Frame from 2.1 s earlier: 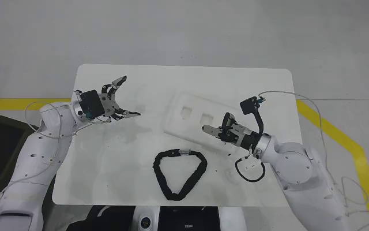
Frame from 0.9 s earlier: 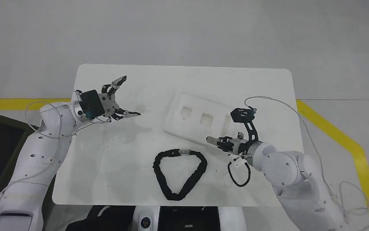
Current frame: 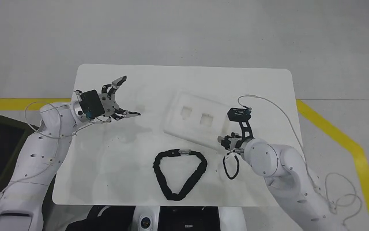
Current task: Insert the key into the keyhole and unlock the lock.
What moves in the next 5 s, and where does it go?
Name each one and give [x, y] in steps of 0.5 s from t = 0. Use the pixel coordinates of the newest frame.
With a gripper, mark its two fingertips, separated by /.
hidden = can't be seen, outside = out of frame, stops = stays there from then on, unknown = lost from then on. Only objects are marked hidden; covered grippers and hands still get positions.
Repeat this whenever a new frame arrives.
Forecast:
white foam tray: [204, 121] [204, 121] [205, 119] [209, 116] [214, 116] stops
robot's left gripper: [125, 75]/[140, 116] [125, 75]/[140, 116] [125, 75]/[140, 116] [125, 75]/[140, 116] [125, 75]/[140, 116] [125, 75]/[140, 116] [125, 75]/[140, 116] [125, 75]/[140, 116] [143, 87]/[152, 129] [177, 121]/[171, 159] [184, 137]/[173, 174]
robot's right gripper: [215, 139]/[229, 139] [220, 140]/[227, 140] [228, 136]/[228, 136] [236, 128]/[237, 127] [242, 127]/[243, 126] [241, 125]/[242, 125] [231, 130]/[232, 130] [235, 136]/[236, 136] stops

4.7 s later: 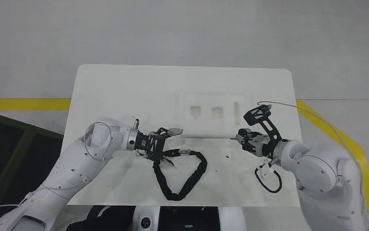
small key: [236, 139] [236, 139] [236, 139] [236, 139] [236, 139] [236, 139] [236, 139] [236, 139] [236, 139] [229, 143] [214, 150]
robot's left gripper: [182, 128]/[173, 165] [184, 139]/[173, 174] [184, 139]/[173, 174] [186, 141]/[175, 176] [185, 140]/[176, 176] [183, 141]/[175, 172] [185, 145]/[179, 167] [185, 146]/[181, 161] [185, 150]/[185, 152] [183, 150]/[183, 151] [179, 146]/[179, 147]
robot's right gripper: [235, 136]/[236, 136] [235, 136]/[236, 136] [235, 136]/[236, 136] [235, 136]/[236, 136] [235, 136]/[236, 136] [235, 136]/[236, 136] [235, 136]/[236, 136] [235, 136]/[236, 136] [235, 136]/[236, 136] [228, 141]/[229, 140] [213, 150]/[214, 150]

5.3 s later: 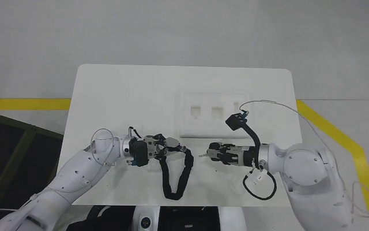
black chain lock: [176, 172] [177, 167] stops
small key: [206, 155] [199, 147] [196, 140] [195, 138] [193, 138] [193, 138] [192, 137] stops
robot's left gripper: [180, 146]/[180, 147] [182, 139]/[182, 141] [182, 136]/[182, 138] stops
robot's right gripper: [206, 152]/[206, 152] [197, 144]/[197, 144] [197, 136]/[198, 136] [196, 135]/[196, 135] [192, 137]/[193, 137] [193, 135]/[194, 135] [193, 134]/[193, 134] [192, 136]/[192, 136] [191, 135]/[191, 135] stops

